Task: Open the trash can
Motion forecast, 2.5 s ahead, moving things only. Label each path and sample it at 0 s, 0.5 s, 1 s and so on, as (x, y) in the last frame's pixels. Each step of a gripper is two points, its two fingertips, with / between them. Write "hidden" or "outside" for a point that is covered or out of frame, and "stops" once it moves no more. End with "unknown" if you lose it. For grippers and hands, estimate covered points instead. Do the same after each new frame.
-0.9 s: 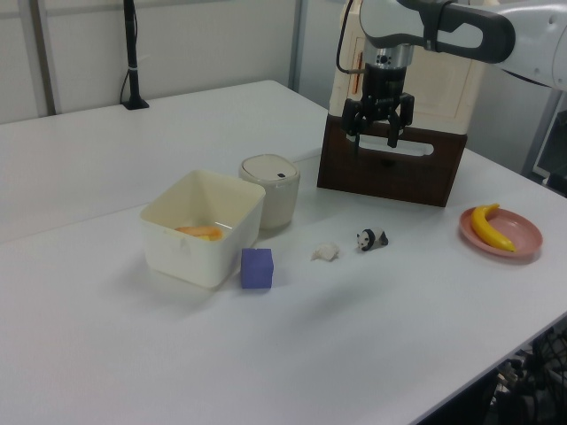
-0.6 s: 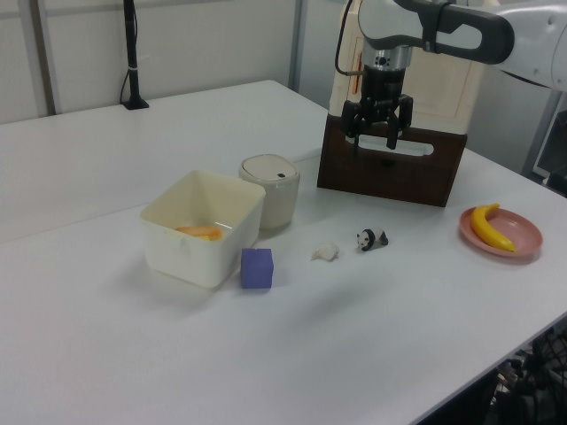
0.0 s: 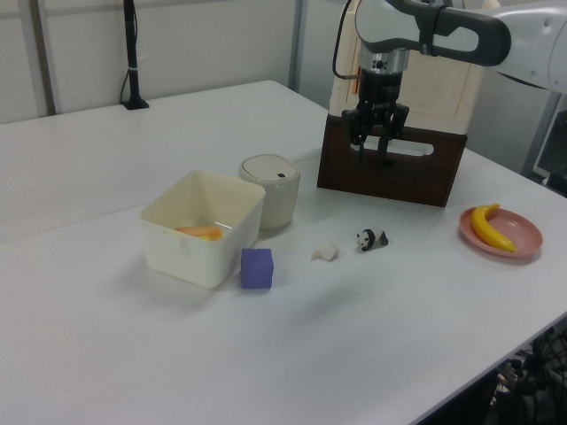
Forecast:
gripper: (382, 157)/(358, 161) (364, 158)/(364, 158) (329, 142)/(328, 142) (290, 160)/(289, 160) (280, 171)/(280, 171) (324, 138)/(321, 138)

